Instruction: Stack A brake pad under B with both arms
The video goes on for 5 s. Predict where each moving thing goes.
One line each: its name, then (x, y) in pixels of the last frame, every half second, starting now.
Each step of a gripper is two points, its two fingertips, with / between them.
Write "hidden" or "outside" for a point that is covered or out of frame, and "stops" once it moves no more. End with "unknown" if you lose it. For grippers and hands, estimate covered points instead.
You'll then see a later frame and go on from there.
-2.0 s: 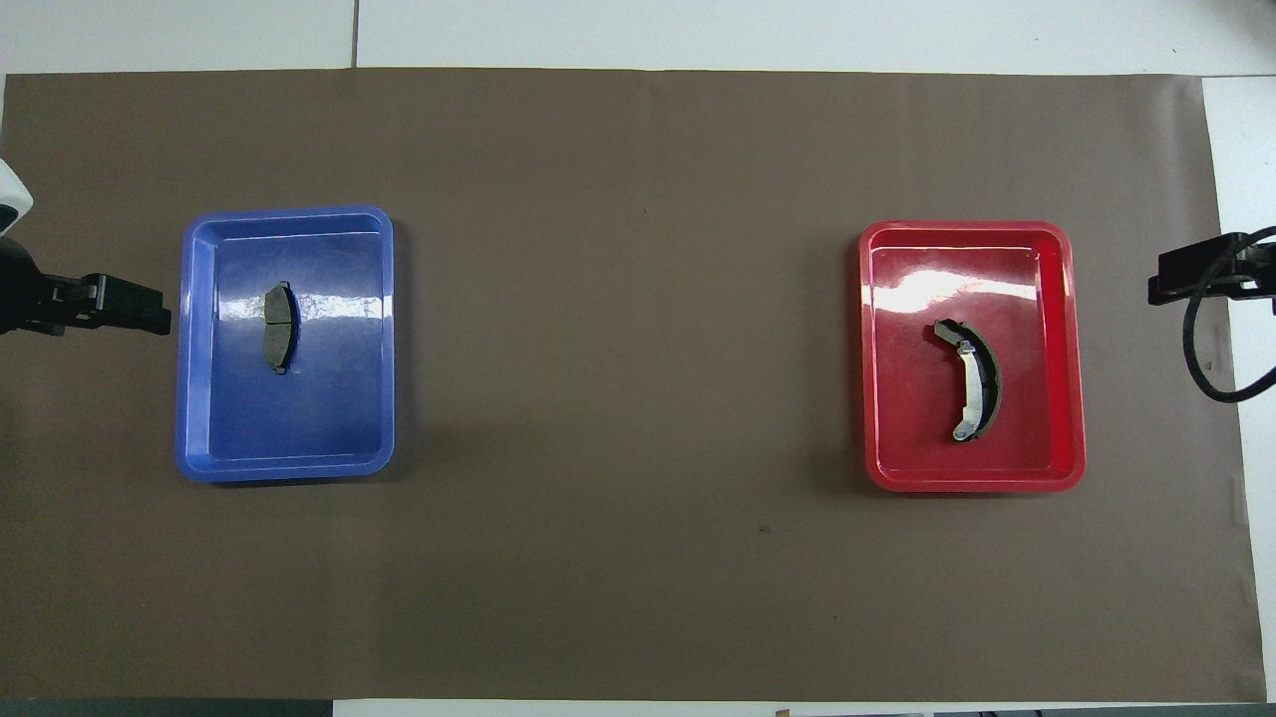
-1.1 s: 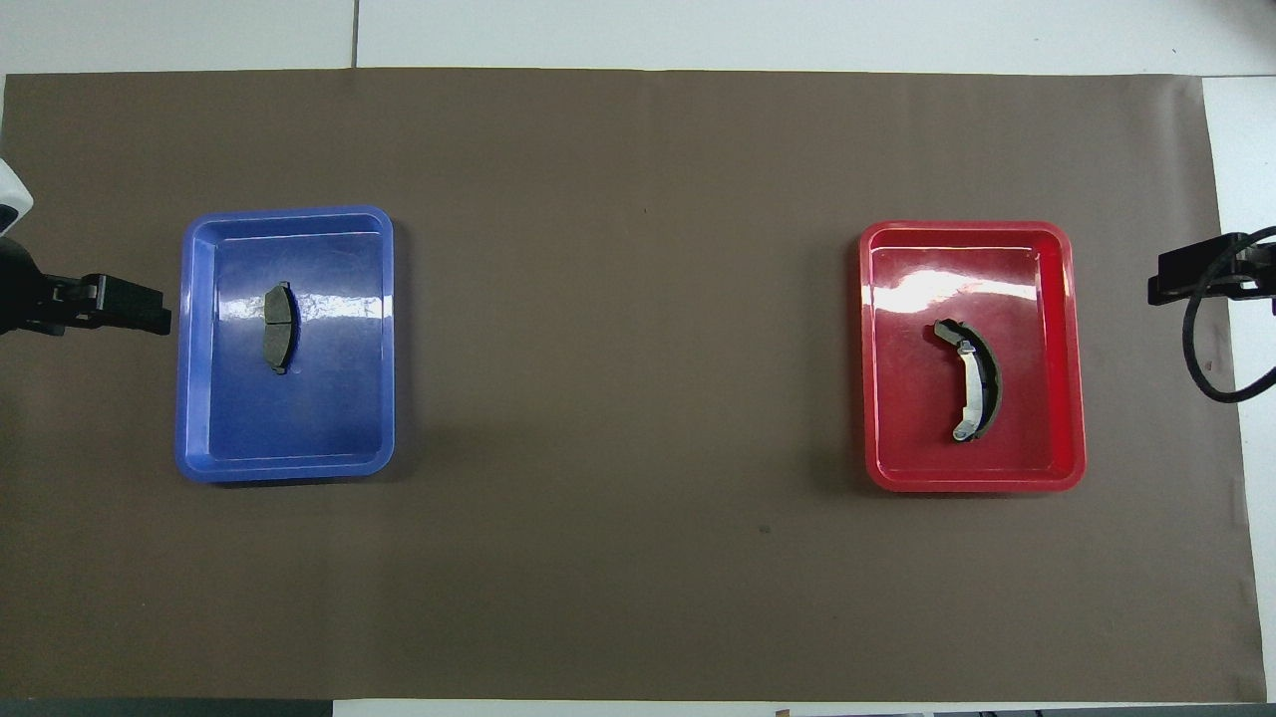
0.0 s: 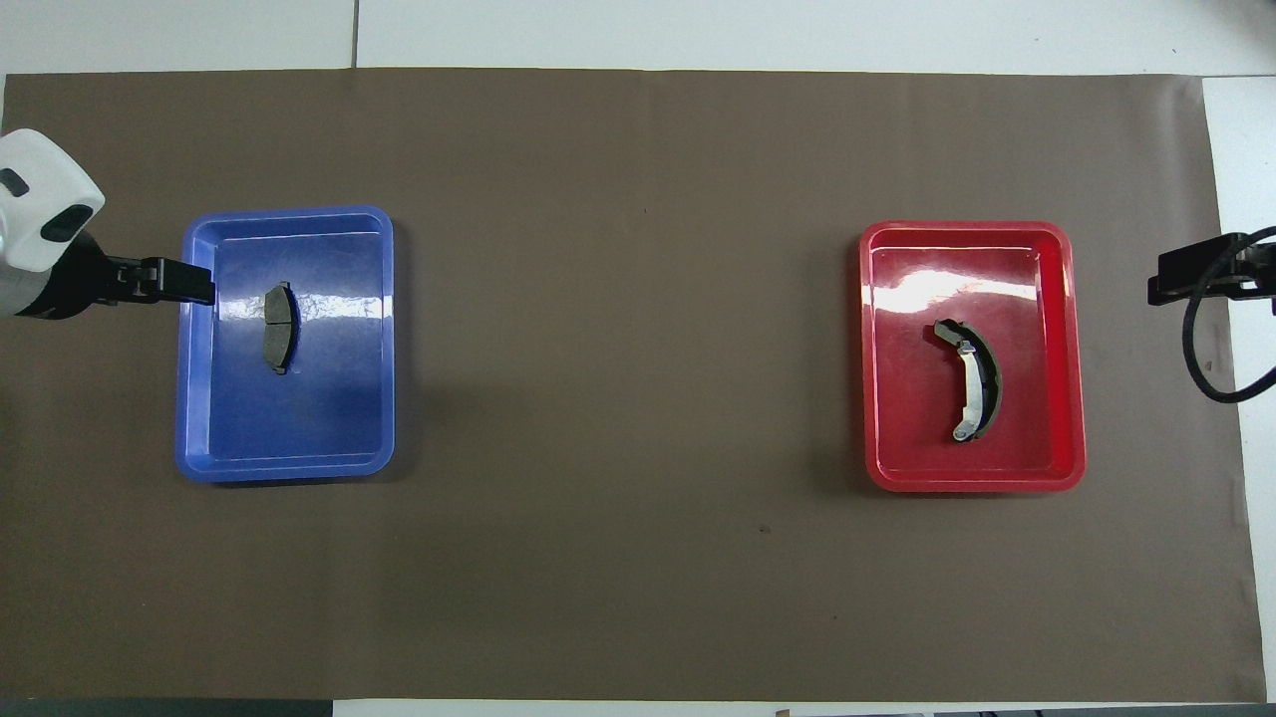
small dark flat brake pad: (279, 327) (279, 327) (279, 327) (279, 327) (301, 328) (424, 334) (530, 339) hidden (634, 370) stops
robot's left gripper: (198, 288)/(104, 289) (270, 291)/(195, 294) (311, 311)/(243, 312) (308, 323)/(242, 324) (278, 318)/(250, 319) (338, 292)/(309, 291) (577, 342)/(549, 342) (651, 366)/(608, 361) (559, 319)/(482, 319) (323, 312)/(235, 311) (104, 308)/outside
robot's right gripper: outside/(1162, 290) (1274, 302)/(1159, 292) (1271, 303)/(1155, 294) (1267, 304)/(1151, 296) (1274, 305)/(1157, 296) (1269, 302)/(1156, 291) (1138, 314)/(1047, 308) (1033, 332)/(961, 344) (1017, 351)/(950, 364) (990, 359)/(959, 364) (994, 340)/(964, 346)

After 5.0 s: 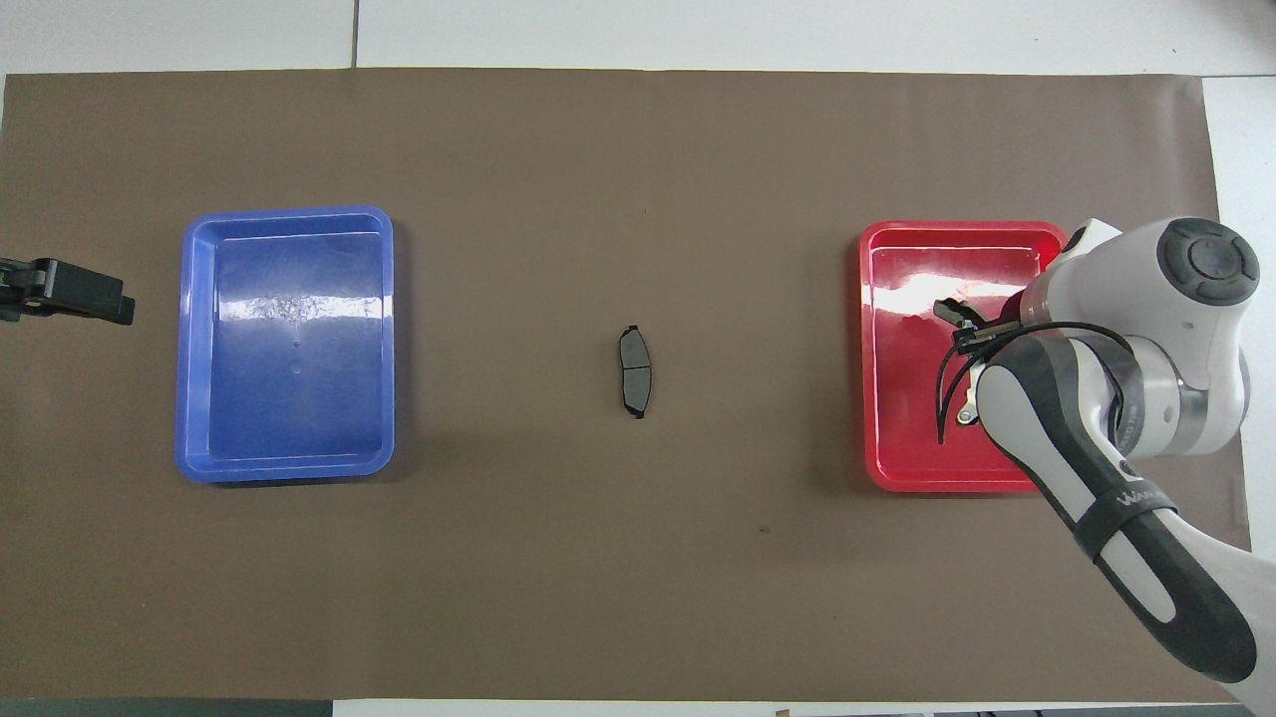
curved black and silver brake shoe: (973, 363) (883, 327) (753, 341) (686, 353) (666, 360) (656, 364) (647, 368) stops
robot's left gripper: (112, 307)/(3, 306) (82, 325)/outside stops
robot's right gripper: (994, 343)/(963, 349) (901, 305)/(868, 310) (764, 313)/(733, 319) (699, 332)/(669, 338) (684, 335)/(654, 340) (681, 340)/(651, 346) (674, 345)/(645, 351) (690, 342)/(630, 354) (777, 294)/(701, 296) (1012, 252)/(927, 239) (1152, 309)/(1052, 292)

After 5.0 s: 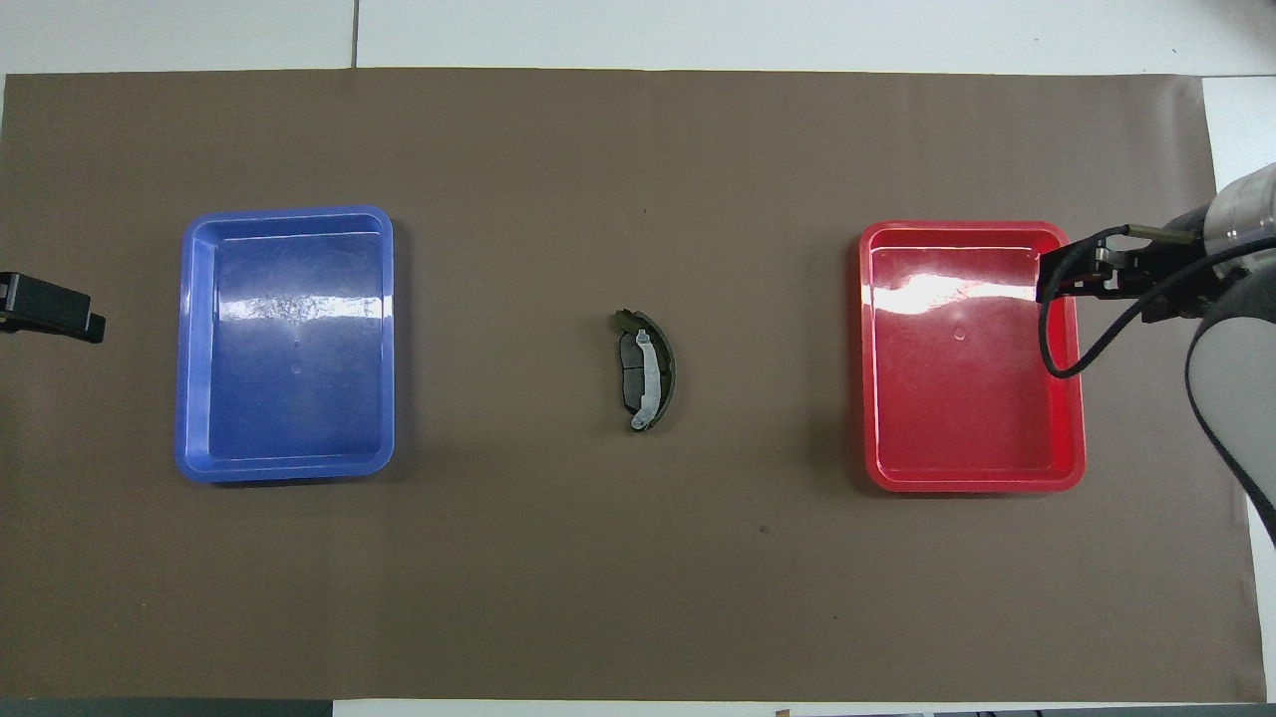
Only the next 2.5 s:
robot's right gripper: (1145, 307)/(1045, 290) (1234, 337)/(1120, 325) (1223, 330)/(1111, 315) (1227, 331)/(1114, 314) (1229, 331)/(1115, 316) (1257, 334)/(1139, 320)

